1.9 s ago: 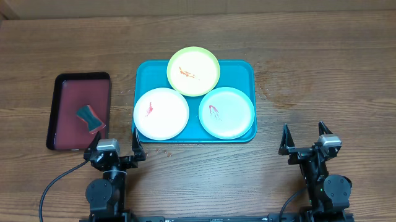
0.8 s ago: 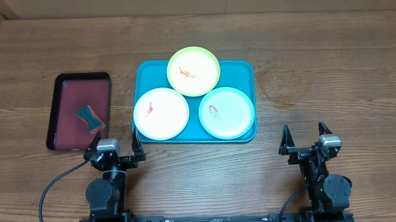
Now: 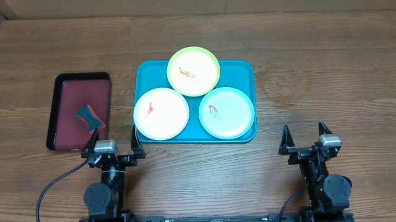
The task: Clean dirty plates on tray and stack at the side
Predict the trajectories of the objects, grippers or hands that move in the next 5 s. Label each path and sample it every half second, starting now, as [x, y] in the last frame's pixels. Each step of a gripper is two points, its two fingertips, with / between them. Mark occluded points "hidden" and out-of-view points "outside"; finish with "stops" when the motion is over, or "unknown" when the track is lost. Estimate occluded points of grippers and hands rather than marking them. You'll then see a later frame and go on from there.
robot's left gripper: [99, 128]/[133, 126] [107, 120]/[145, 133] [97, 94]/[136, 98] [80, 78]/[114, 70] [48, 106]/[73, 82] [68, 121]/[89, 100] [79, 124]/[96, 108] [82, 120]/[90, 113] [87, 137]/[107, 117] [95, 128]/[100, 123] [81, 127]/[97, 113]

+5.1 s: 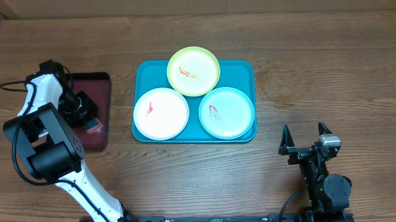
green and pink sponge: [90, 120] [89, 120] [88, 122] [87, 123] [87, 122] [87, 122] [88, 121] [79, 107] [72, 99] [67, 94] [78, 106]
robot's left gripper: [84, 125]/[95, 115] [76, 133]/[98, 114] [92, 129]/[93, 128] [78, 128]/[98, 111] [81, 134]/[103, 115] [89, 131]/[100, 121] [85, 127]/[96, 118] [82, 111]/[82, 111] [64, 80]/[64, 80] [68, 96]/[68, 96] [79, 106]/[79, 106]

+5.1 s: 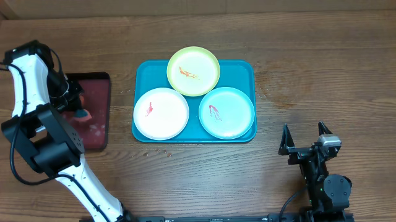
green and pink sponge: [80, 109] [68, 68] [116, 89] [165, 110] stops
robot's left gripper: [82, 109]/[82, 109] [71, 67]/[71, 67] [161, 98]/[161, 98] [166, 110]/[167, 109] [142, 104]/[171, 98] [124, 77]/[155, 69] [124, 77]/[155, 69] [124, 78]/[155, 69] [124, 78]/[155, 70] [126, 80]/[157, 71] [127, 80]/[158, 71]
robot's right gripper: [285, 126]/[318, 123] [285, 126]/[318, 123] [285, 126]/[318, 123] [285, 126]/[318, 123] [285, 126]/[318, 123] [285, 125]/[318, 123] [288, 147]/[320, 121] [301, 112]/[340, 98] [257, 83]/[276, 70] [201, 91]/[217, 91] [177, 89]/[204, 91]

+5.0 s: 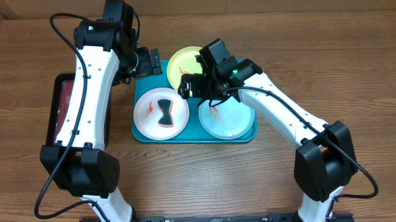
green and pink sponge: [165, 113] [165, 113] [165, 113] [165, 113] [165, 113] [165, 113] [165, 113] [164, 113] [159, 112] [149, 111] [153, 107]
robot's left gripper: [127, 80]/[158, 71] [130, 79]/[155, 72] [130, 81]/[156, 75] [134, 94]/[160, 89] [139, 95]/[157, 92] [154, 113]/[168, 111] [160, 114]/[170, 113] [160, 116]/[170, 115] [160, 114]/[161, 114] [139, 110]/[139, 110] [152, 104]/[152, 104]
robot's right gripper: [178, 91]/[205, 93] [174, 95]/[195, 94] [180, 100]/[192, 100] [182, 104]/[194, 104] [186, 106]/[192, 106] [186, 106]/[191, 106] stops

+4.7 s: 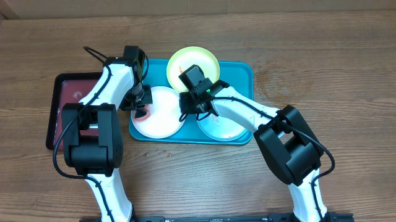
green and pink sponge: [142, 109] [161, 105] [162, 112] [159, 112] [165, 104] [170, 108] [152, 108] [160, 109] [172, 113] [153, 116] [156, 105]
robot's left gripper: [138, 108]/[139, 108] [164, 103]/[164, 103] [173, 111]/[174, 111] [145, 116]/[146, 116] [167, 102]/[167, 102] [170, 108]/[170, 108] [142, 107]/[142, 107] [161, 106]/[161, 106] [175, 114]/[175, 114] [150, 121]/[150, 121] [157, 102]/[158, 102]

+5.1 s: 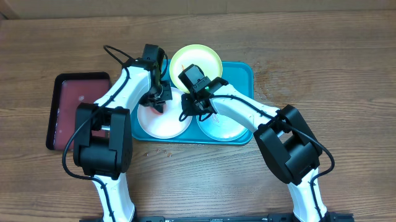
green and pink sponge: [158, 102] [170, 118] [160, 120] [160, 121] [161, 121] [164, 118] [170, 113] [171, 120] [148, 110] [165, 102] [167, 120]
robot's left gripper: [162, 102]/[163, 102] [173, 120]/[174, 120] [145, 111]/[145, 111] [165, 100]/[165, 100] [173, 119]/[173, 119] [143, 112]/[143, 112] [167, 102]/[167, 102] [174, 121]/[174, 121] [146, 108]/[146, 108] [170, 102]/[170, 102] [173, 122]/[173, 122]

